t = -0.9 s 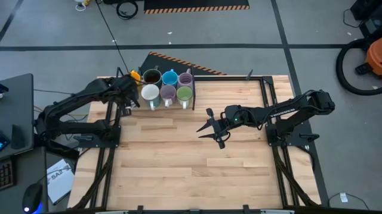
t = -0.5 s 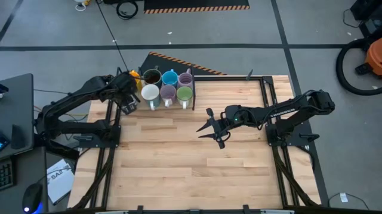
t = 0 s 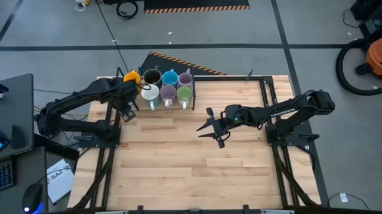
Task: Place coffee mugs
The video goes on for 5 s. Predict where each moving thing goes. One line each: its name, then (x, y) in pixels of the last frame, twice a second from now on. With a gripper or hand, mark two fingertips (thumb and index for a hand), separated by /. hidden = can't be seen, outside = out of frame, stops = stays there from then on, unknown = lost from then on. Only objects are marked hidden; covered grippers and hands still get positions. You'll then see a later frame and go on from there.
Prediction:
robot's left gripper: (125, 106)/(127, 109) (119, 106)/(121, 110) (121, 102)/(123, 106) (121, 99)/(123, 103) (121, 96)/(123, 101) (136, 99)/(138, 103) (155, 115)/(155, 117) (155, 115)/(155, 117) (147, 118)/(148, 120) (144, 125)/(144, 125) (143, 129)/(143, 129)
robot's right gripper: (198, 136)/(196, 131) (198, 137)/(196, 132) (198, 137)/(196, 132) (198, 137)/(196, 132) (198, 136)/(196, 131) (201, 132)/(200, 127) (212, 128)/(211, 123) (221, 114)/(221, 109) (229, 109)/(230, 106) (238, 105)/(238, 102) (242, 101)/(243, 98)

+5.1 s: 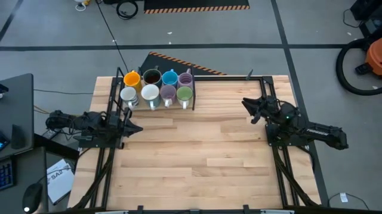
human hand: outside outside outside outside outside outside (9, 203)/(19, 191) (19, 198)/(31, 185) (19, 192)/(32, 179) (19, 195)/(32, 182) (19, 196)/(32, 183)

